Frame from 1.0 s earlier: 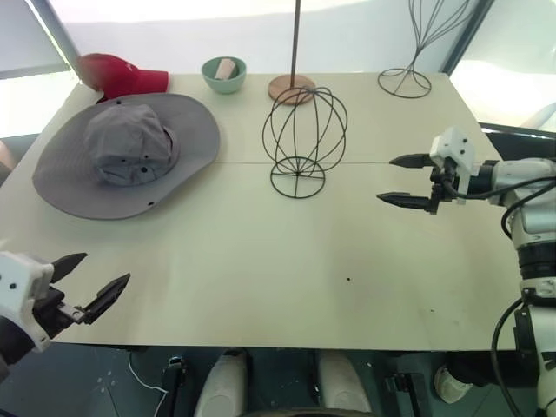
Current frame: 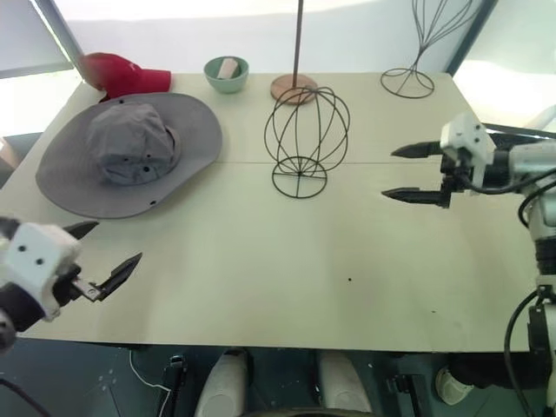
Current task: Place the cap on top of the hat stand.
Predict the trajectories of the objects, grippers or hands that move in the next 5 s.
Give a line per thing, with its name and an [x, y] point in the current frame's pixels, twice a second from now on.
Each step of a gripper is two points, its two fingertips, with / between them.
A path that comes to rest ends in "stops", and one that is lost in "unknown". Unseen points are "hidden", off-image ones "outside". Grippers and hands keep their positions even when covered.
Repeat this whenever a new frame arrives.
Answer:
gray wide-brimmed hat: [129, 154] [129, 154] [129, 154] [141, 142] [202, 83] [274, 51] [290, 96] [306, 141] [299, 158] stops
left gripper: [99, 222]/[142, 253] [109, 192]/[136, 226] [123, 189]/[138, 214] [137, 170]/[143, 179] [176, 105]/[181, 111] [233, 62]/[236, 67] [248, 121]/[249, 125] [264, 179]/[262, 183] [266, 174]/[261, 185] [219, 176]/[219, 204] [167, 180]/[175, 220]
right gripper: [390, 155]/[381, 193] [372, 150]/[378, 207] [374, 143]/[377, 201] [381, 138]/[379, 192] [406, 120]/[395, 171] [426, 106]/[409, 156] [446, 110]/[426, 158] [466, 115]/[442, 160] [465, 124]/[440, 168] [449, 147]/[427, 192] [395, 181]/[373, 226]

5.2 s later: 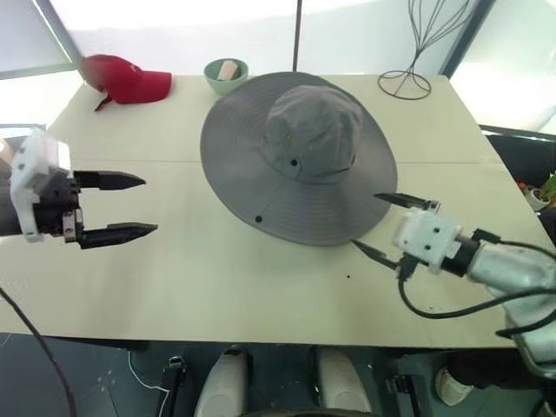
left gripper: [146, 182]/[158, 227] [164, 169]/[172, 213] [166, 159]/[175, 204] [169, 157]/[179, 202] [172, 156]/[183, 201] [173, 155]/[185, 199] [177, 153]/[189, 195] [178, 152]/[189, 193] [177, 151]/[189, 193] [175, 149]/[187, 190] [174, 146]/[187, 185]
right gripper: [374, 195]/[351, 240] [364, 209]/[345, 244] [355, 211]/[351, 223] [363, 194]/[363, 200] [368, 184]/[368, 190] [369, 189]/[366, 206] [370, 184]/[359, 220] [357, 188]/[353, 208] [351, 191]/[350, 206] [368, 193]/[364, 220] [406, 211]/[397, 235]

